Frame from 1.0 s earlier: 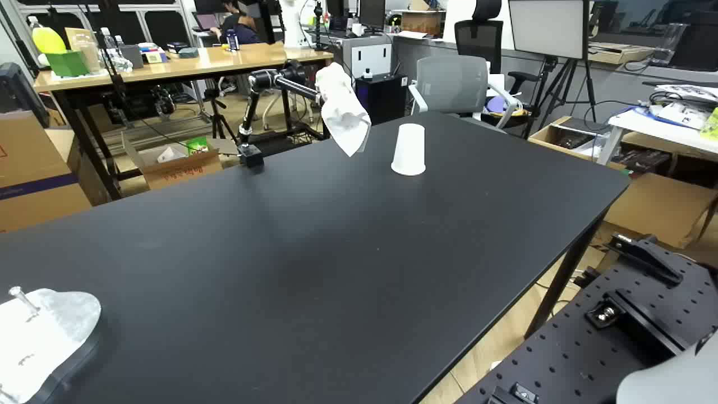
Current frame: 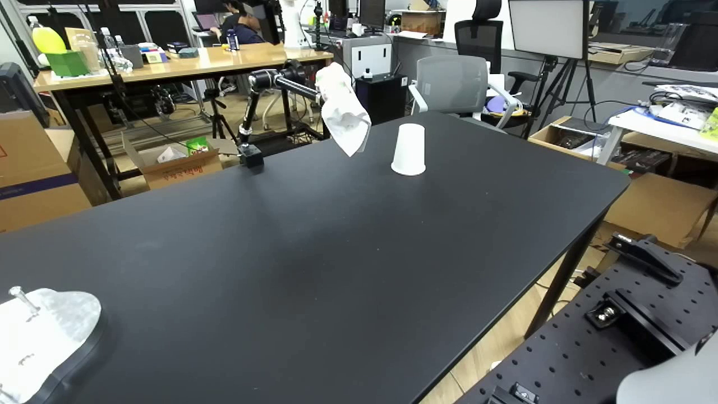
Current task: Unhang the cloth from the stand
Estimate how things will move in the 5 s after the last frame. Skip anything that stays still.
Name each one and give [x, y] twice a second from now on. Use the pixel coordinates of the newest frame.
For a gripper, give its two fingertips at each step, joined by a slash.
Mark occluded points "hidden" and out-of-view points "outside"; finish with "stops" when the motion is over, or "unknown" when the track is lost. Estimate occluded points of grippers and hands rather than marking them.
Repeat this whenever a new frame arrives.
white patterned cloth: [343, 109] [343, 109] [343, 109] [343, 109] [343, 109] [342, 111] [327, 100] [327, 114] [330, 131] [356, 157] [356, 193]
black robot gripper: outside outside [330, 38]/[370, 22] [324, 60]/[364, 47] [316, 73]/[344, 65] [329, 73]/[336, 69] [307, 65]/[313, 63] [310, 77]/[316, 74] [318, 91]/[323, 88] [346, 121]/[351, 118] [345, 152]/[352, 147]

